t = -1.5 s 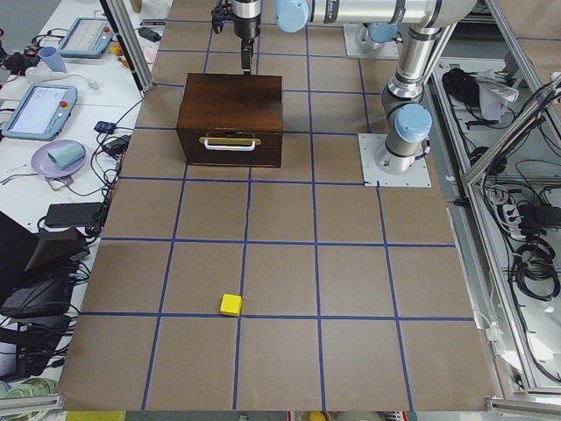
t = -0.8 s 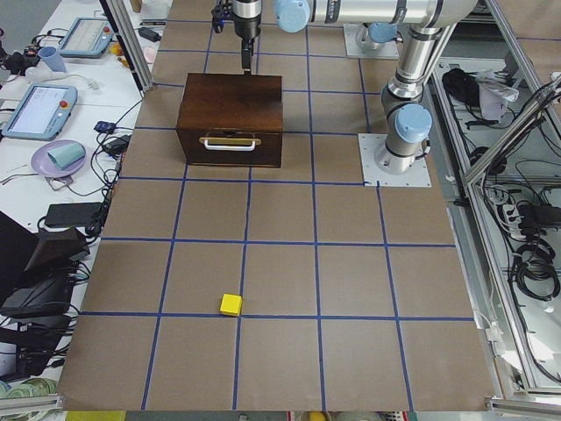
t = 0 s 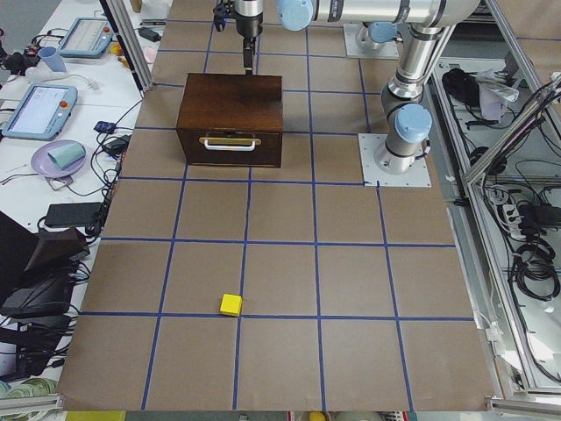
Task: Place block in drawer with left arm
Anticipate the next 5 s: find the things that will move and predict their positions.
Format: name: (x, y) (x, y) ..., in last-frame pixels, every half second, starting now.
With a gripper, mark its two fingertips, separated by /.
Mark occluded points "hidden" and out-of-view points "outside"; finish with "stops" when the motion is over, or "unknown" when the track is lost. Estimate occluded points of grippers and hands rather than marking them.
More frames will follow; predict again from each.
robot's left gripper: (249, 75)/(251, 57) (249, 75)/(251, 57) (245, 82)/(246, 64) (237, 113)/(237, 92) (230, 149)/(228, 126) (224, 166)/(223, 143) (223, 168)/(223, 143) (225, 166)/(226, 141) (227, 168)/(228, 144) (227, 170)/(227, 148) (226, 175)/(227, 154)

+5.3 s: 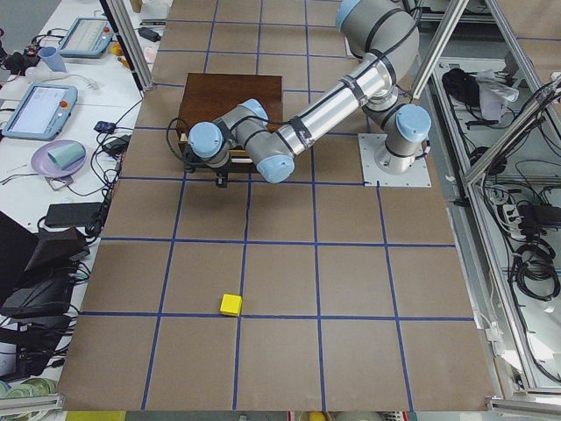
wooden drawer with white handle: (231, 138) (230, 144) (229, 148) (229, 151) stops
robot's left gripper: (226, 182)/(226, 161) (226, 190)/(226, 168) (224, 193)/(224, 172) (225, 199)/(226, 177) (226, 201)/(226, 179) (227, 201)/(227, 180) (227, 201)/(227, 179) (226, 201)/(227, 179) (225, 201)/(226, 179) (224, 203)/(225, 179) (218, 223)/(219, 196)

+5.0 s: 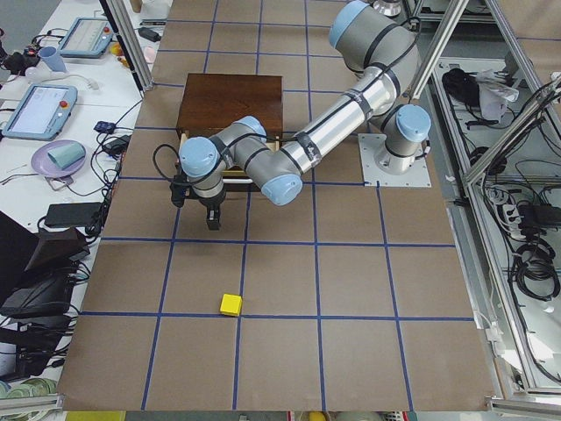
yellow block: (231, 305) (231, 305) (231, 305) (231, 305) (231, 305) (231, 302) (232, 299) (233, 295) (238, 245) (236, 189) (235, 152)
robot's left gripper: (217, 223)/(219, 197) (217, 254)/(219, 227) (225, 290)/(230, 261) (225, 313)/(233, 284) (225, 319)/(234, 291) (226, 318)/(235, 292) (227, 313)/(232, 297) (230, 298)/(236, 281) (236, 257)/(242, 240) (235, 199)/(239, 183) (233, 152)/(234, 139)

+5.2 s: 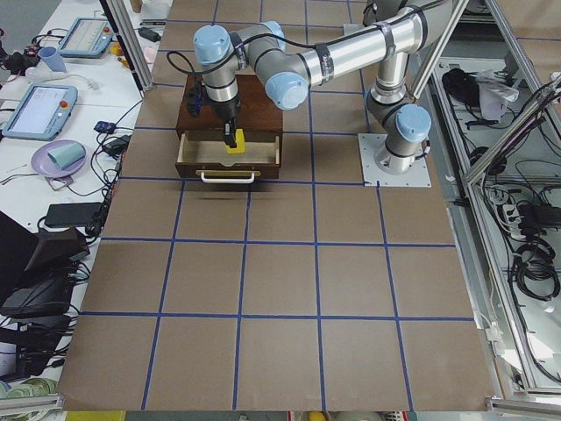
yellow block: (235, 141) (235, 144) (233, 152) stops
robot's left gripper: (234, 146)/(235, 133) (234, 149)/(234, 137) (233, 161)/(234, 148) (231, 163)/(232, 147) (232, 150)/(234, 129) (246, 123)/(248, 102) (255, 104)/(257, 84) (255, 93)/(255, 73) (254, 77)/(254, 58) (262, 71)/(262, 54) (270, 70)/(269, 53)

